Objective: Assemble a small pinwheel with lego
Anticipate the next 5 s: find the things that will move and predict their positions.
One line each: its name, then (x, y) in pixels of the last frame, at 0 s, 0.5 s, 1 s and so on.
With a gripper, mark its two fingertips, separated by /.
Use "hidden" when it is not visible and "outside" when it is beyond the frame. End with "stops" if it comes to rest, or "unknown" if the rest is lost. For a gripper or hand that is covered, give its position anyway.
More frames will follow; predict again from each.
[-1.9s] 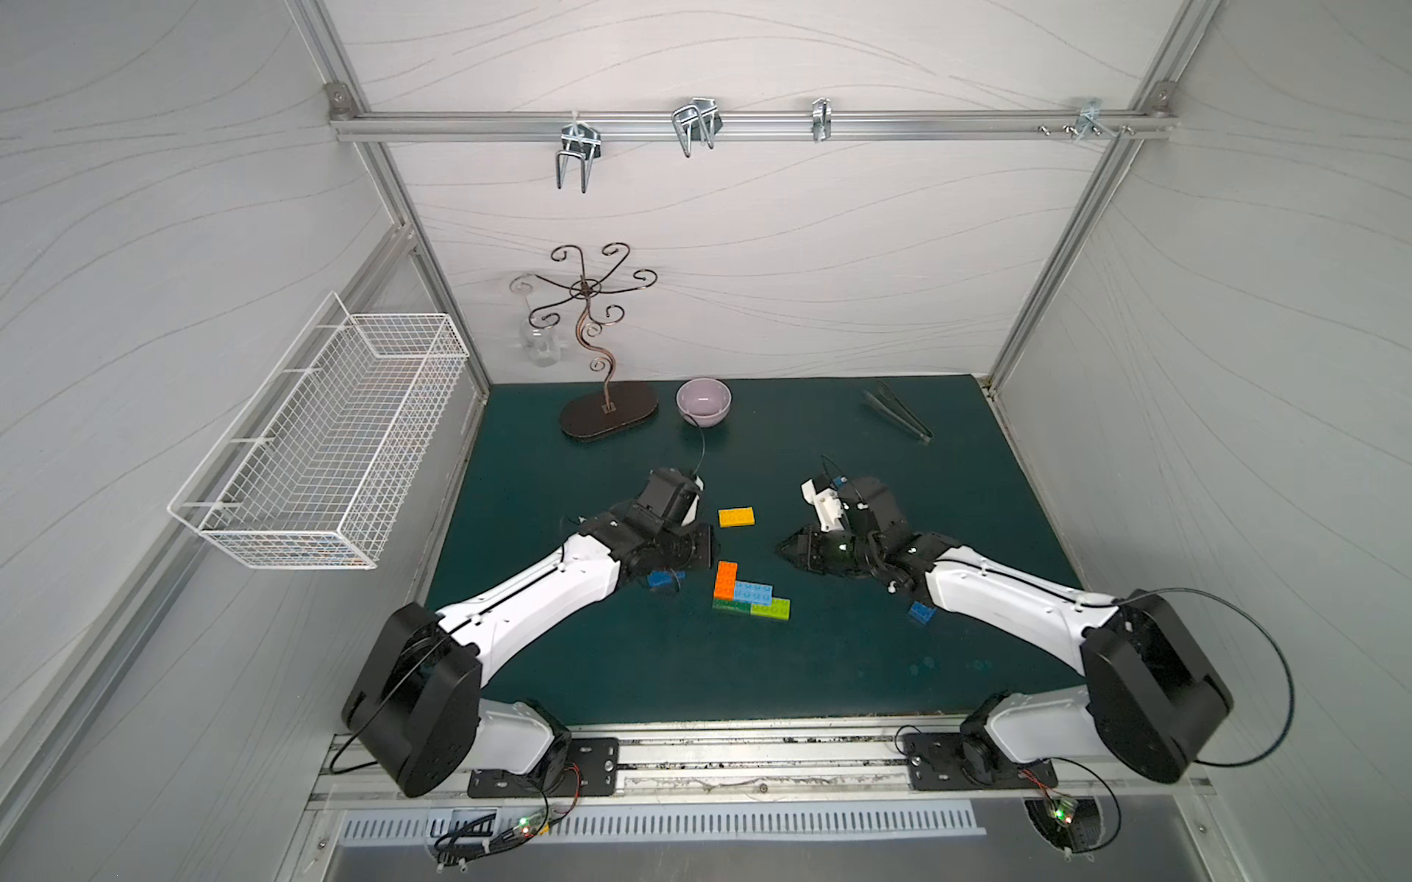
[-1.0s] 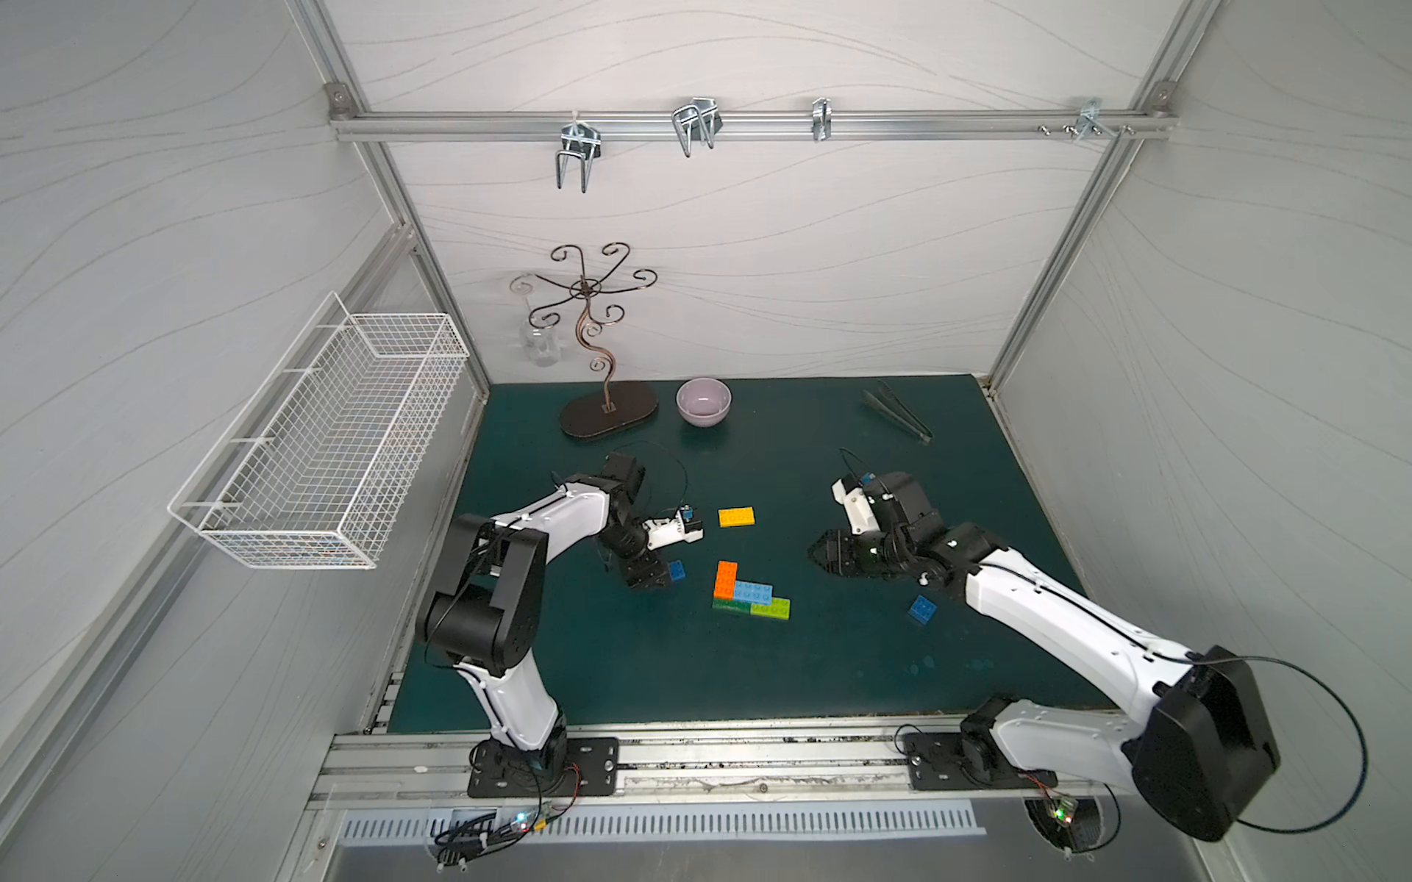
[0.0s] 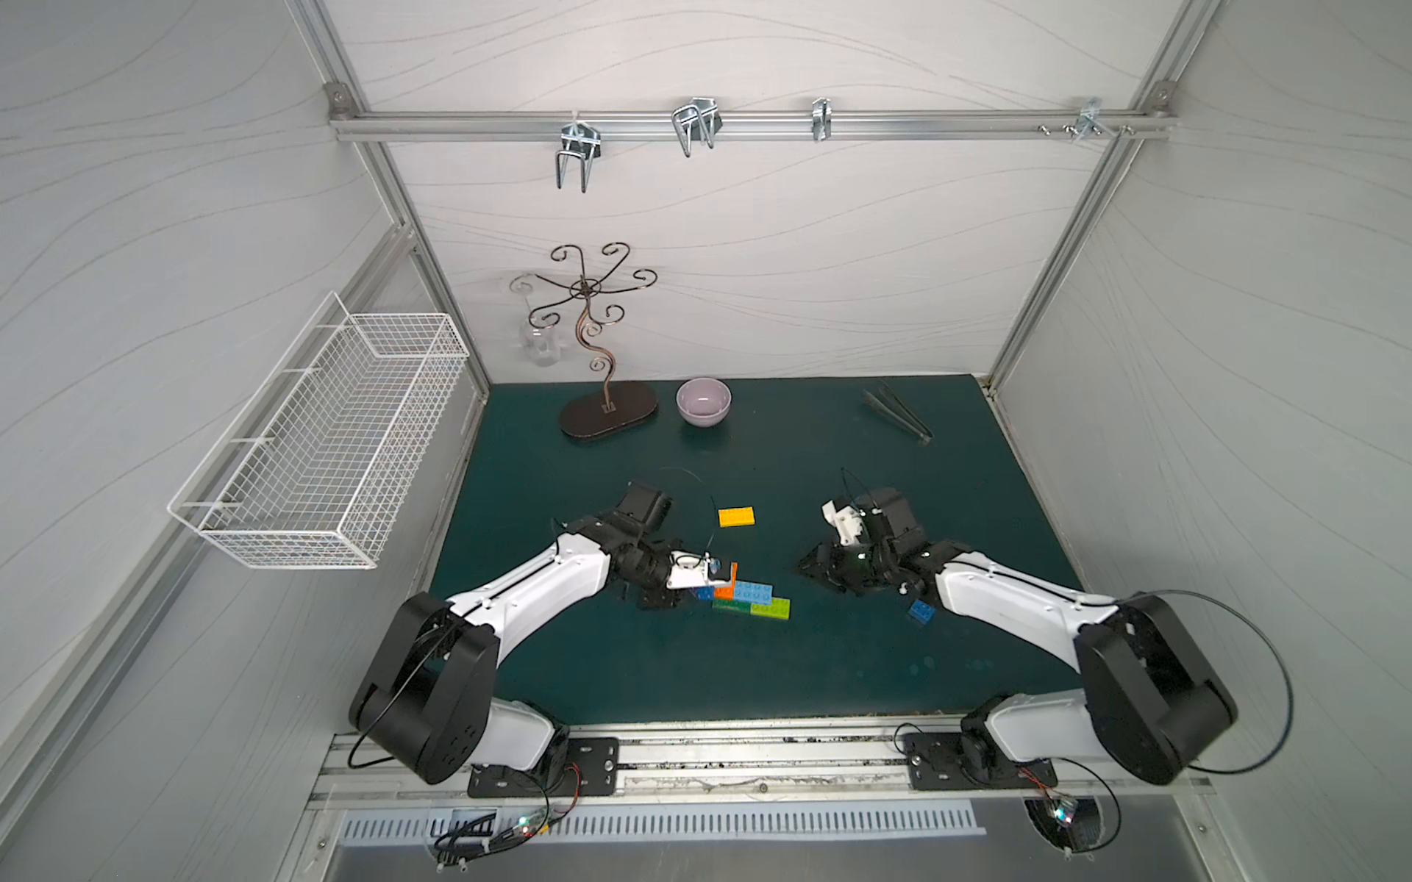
left gripper: (688, 602)/(695, 582) (697, 613)/(703, 593) (702, 619)/(708, 599) (700, 615)/(708, 595) (701, 610)/(710, 590) (696, 596)/(702, 574) (686, 576)/(689, 549) (677, 555)/(676, 524) (669, 592)/(671, 560) (672, 632)/(679, 601) (677, 629)/(684, 598)
right gripper: (797, 564)/(808, 578) (770, 571)/(784, 589) (753, 576)/(769, 594) (755, 576)/(770, 593) (761, 573)/(775, 589) (762, 564)/(775, 580) (759, 553)/(772, 569) (756, 542)/(769, 558) (744, 556)/(760, 570) (726, 583)/(747, 595) (724, 587)/(746, 599)

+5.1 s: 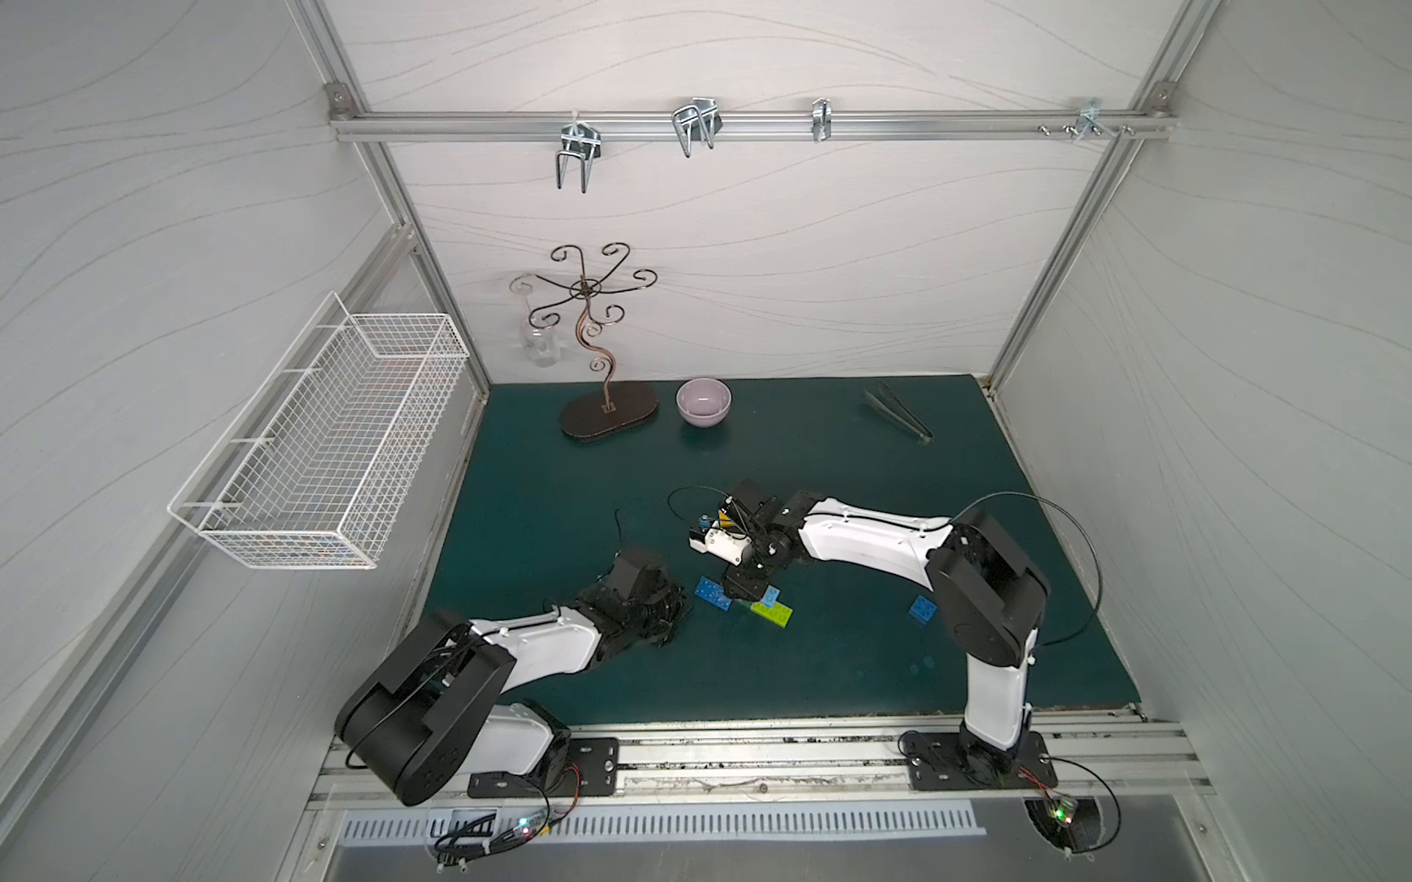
yellow lego brick: (737, 516) (737, 516) (737, 516) (737, 516) (737, 516) (737, 516) (738, 516) (741, 518) (738, 513) (708, 465) hidden
left gripper: (677, 628)/(684, 598) (682, 624)/(688, 595) (684, 624)/(690, 595) (688, 610)/(695, 583) (664, 592)/(670, 564) (710, 540)/(722, 518) (727, 530)/(738, 508) (736, 531)/(734, 509) (734, 527)/(728, 506) (707, 517)/(720, 490) (701, 593)/(726, 572)
right gripper: (724, 587)/(746, 600) (719, 584)/(741, 598) (723, 582)/(743, 595) (726, 580)/(748, 595) (728, 576)/(750, 591) (795, 534)/(810, 553) (838, 534)/(852, 555) (846, 538)/(859, 560) (839, 532)/(853, 554) (822, 513)/(840, 535) (795, 514)/(815, 534)

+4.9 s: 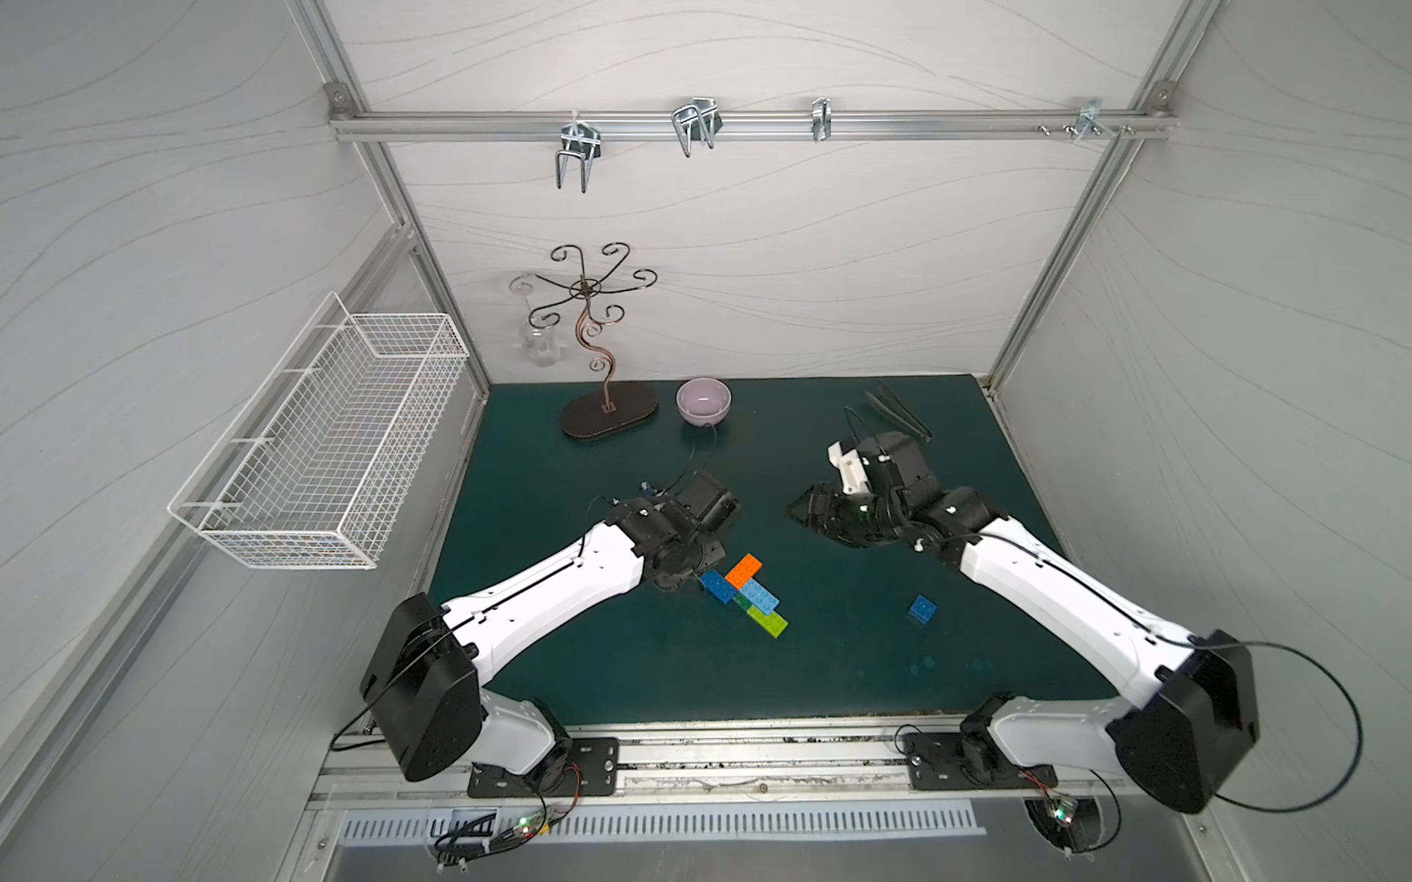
left gripper: (697, 584)/(721, 562) (726, 650)/(759, 635) (742, 647)/(775, 632) (757, 631)/(788, 617) (715, 659)/(744, 635) (733, 639)/(748, 622) (725, 636)/(742, 618) stops
right gripper: (788, 507)/(808, 527) (843, 560)/(863, 578) (853, 564)/(869, 584) (852, 564)/(867, 584) (797, 564)/(812, 576) (772, 573)/(790, 587) (756, 581)/(777, 594) stops

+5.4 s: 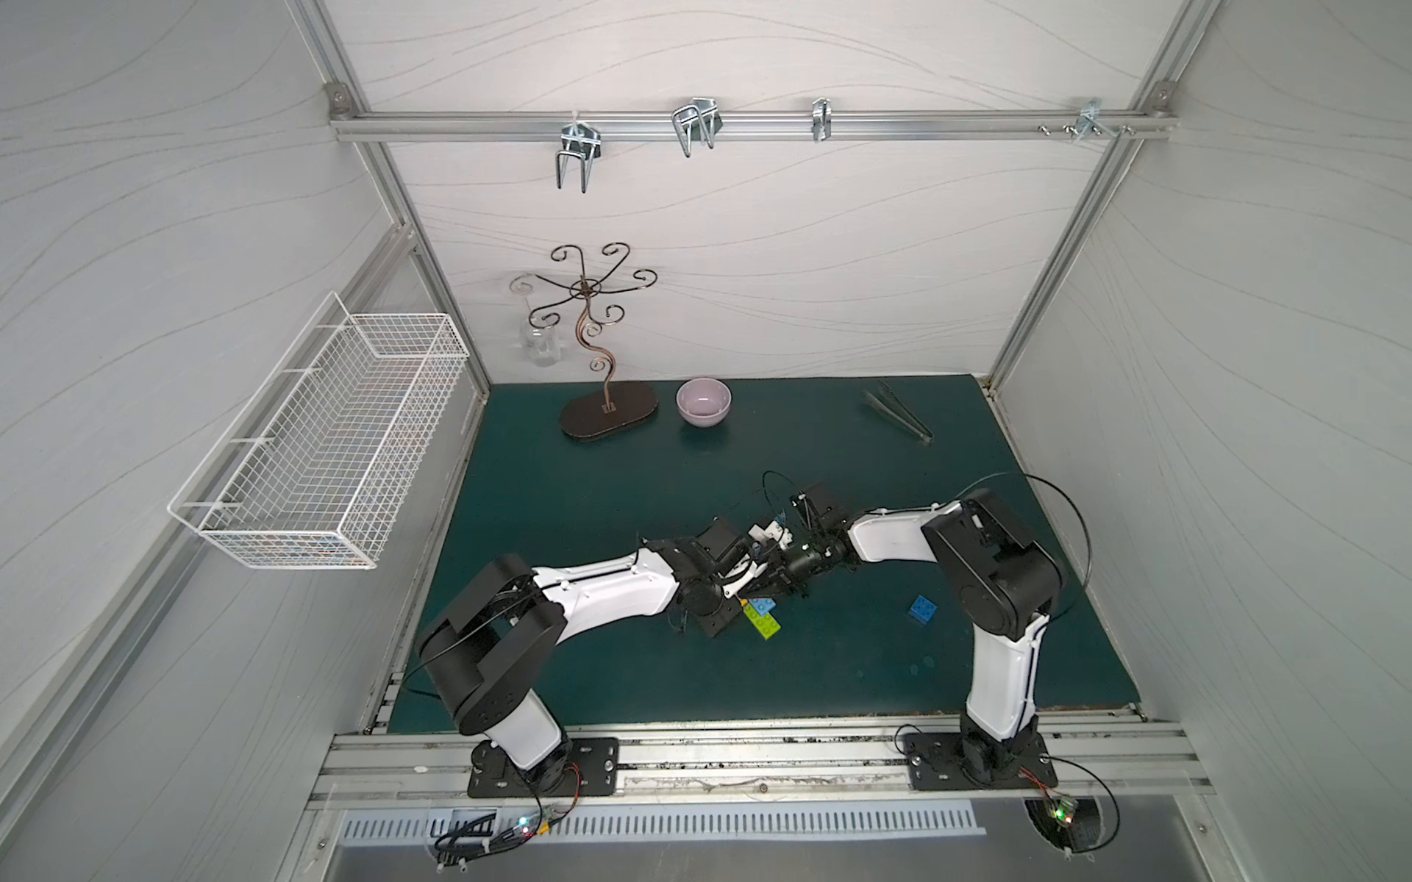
left gripper: (719, 633)/(737, 617) (719, 633)/(737, 617) (715, 620)/(737, 604) (704, 627)/(717, 602) (693, 634)/(696, 600) (696, 639)/(696, 600) (705, 622)/(707, 582) (711, 602)/(715, 563) (716, 591)/(724, 551) (729, 587)/(736, 548) (737, 575)/(748, 538)
right gripper: (748, 580)/(770, 593) (748, 580)/(770, 593) (746, 584)/(768, 595) (740, 587)/(763, 596) (735, 590)/(759, 597) (733, 591)/(757, 598) (733, 591)/(757, 598) (757, 569)/(780, 577) (803, 527)/(825, 537) (882, 537)/(917, 560) (902, 554)/(958, 589)

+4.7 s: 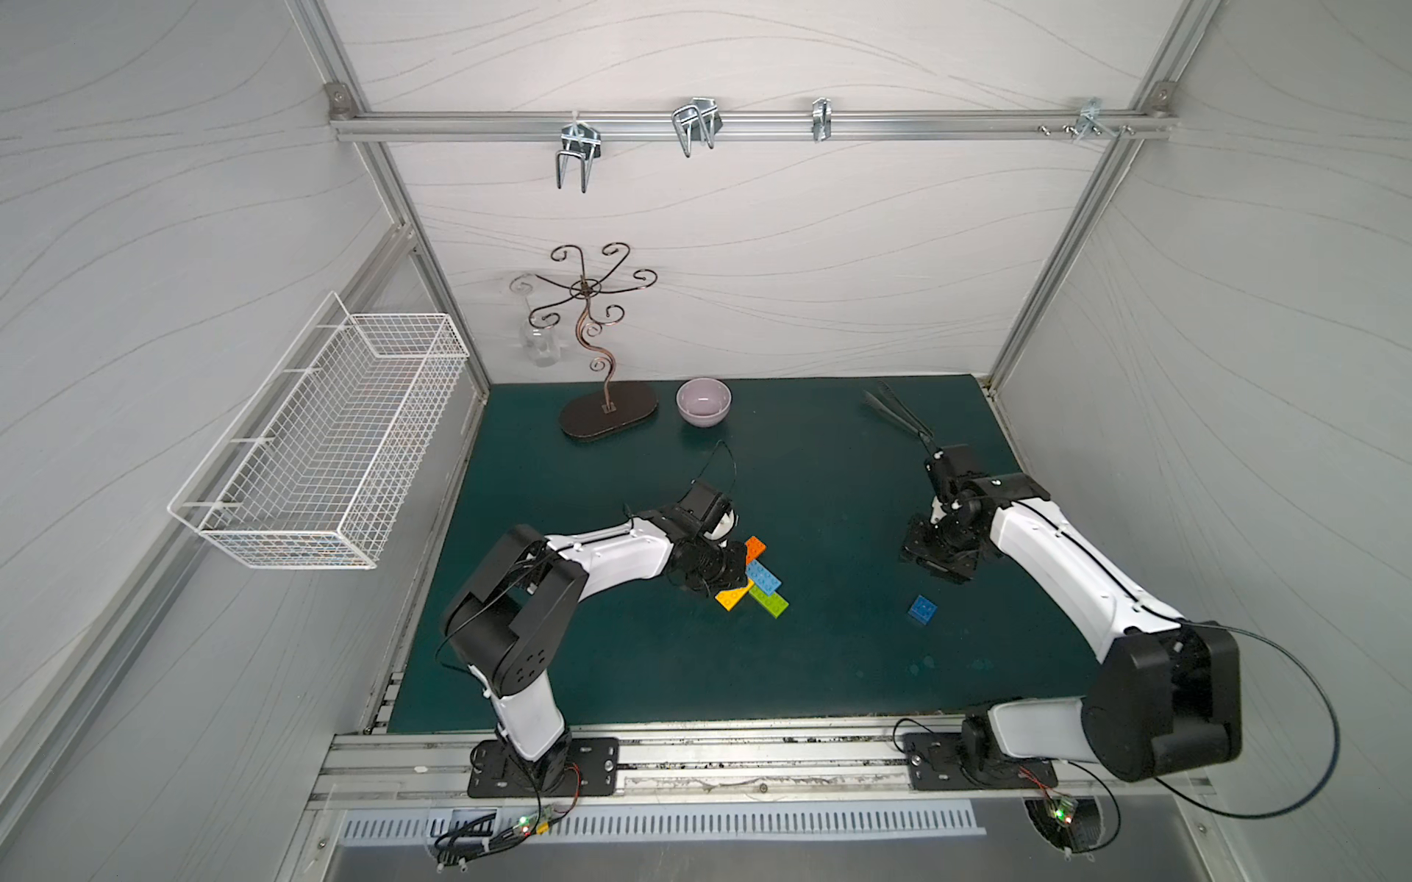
small square blue lego brick: (922, 611) (922, 611) (922, 611) (922, 611) (915, 607) hidden hidden hidden hidden (741, 564) (741, 564)
left gripper: (735, 587)/(741, 549) (739, 567)/(752, 531) (733, 564)/(747, 527) (726, 523)/(738, 488) (705, 515)/(699, 482) (674, 522)/(663, 491) (649, 541)/(638, 510) (649, 543)/(638, 512) (649, 544)/(638, 514) (652, 543)/(638, 514) (687, 554)/(676, 534)
right gripper: (905, 549)/(949, 580) (900, 558)/(964, 595) (894, 565)/(958, 602) (887, 573)/(945, 610) (895, 589)/(932, 609) (830, 555)/(859, 564) (734, 558)/(756, 570) (730, 560)/(752, 573) (730, 560)/(752, 573) (730, 558)/(751, 570) (743, 543)/(759, 554)

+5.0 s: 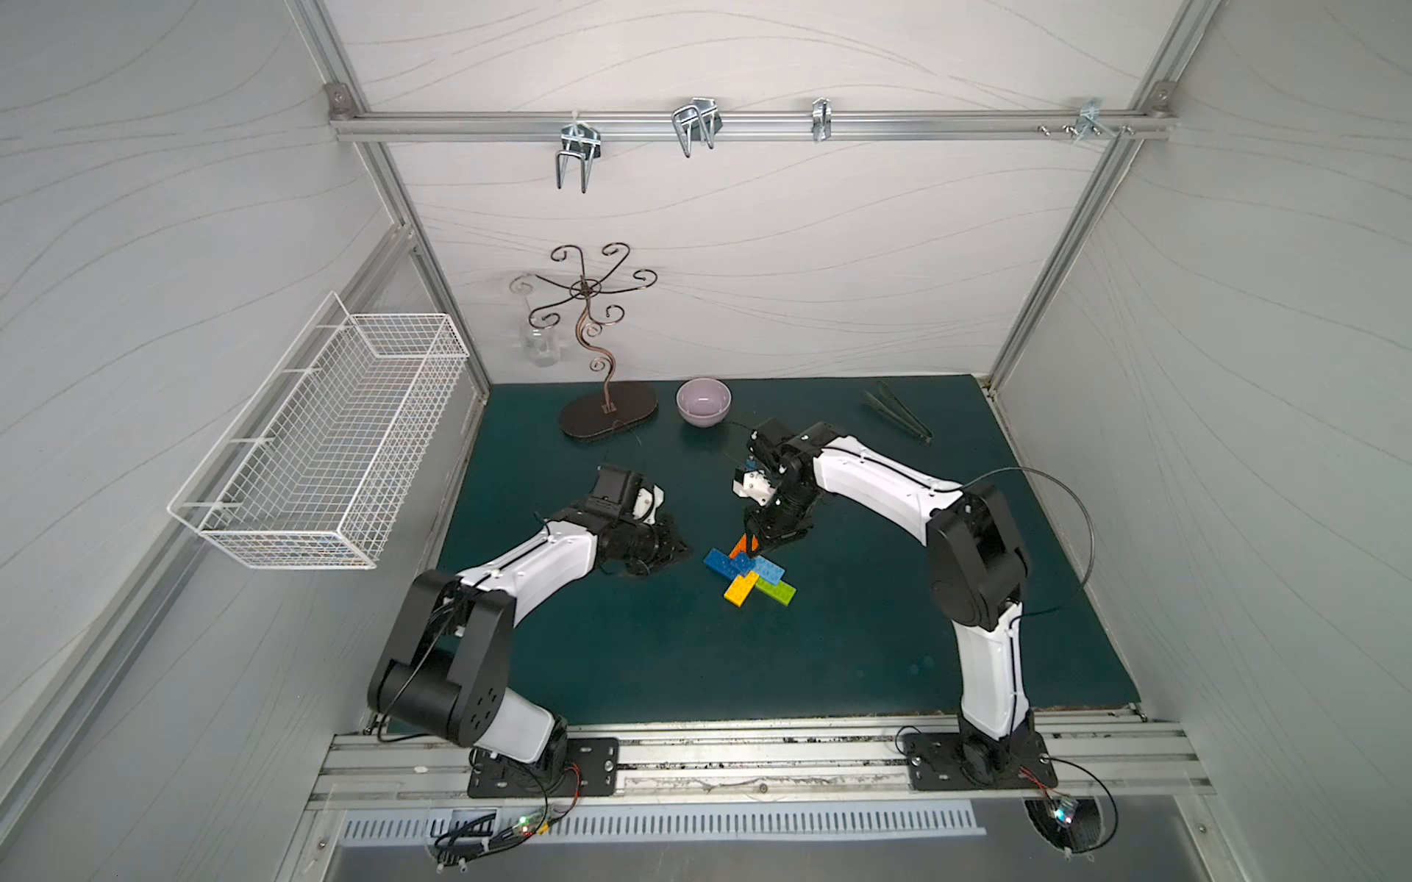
left gripper: (684, 553)/(673, 534) (721, 556)/(719, 540) (724, 562)/(728, 547) (719, 553)/(721, 540) (725, 558)/(730, 544) (724, 560)/(729, 545) (714, 554)/(718, 537) (718, 545)/(725, 529) (722, 563)/(731, 545) (723, 563)/(731, 545) (715, 548)/(722, 531)

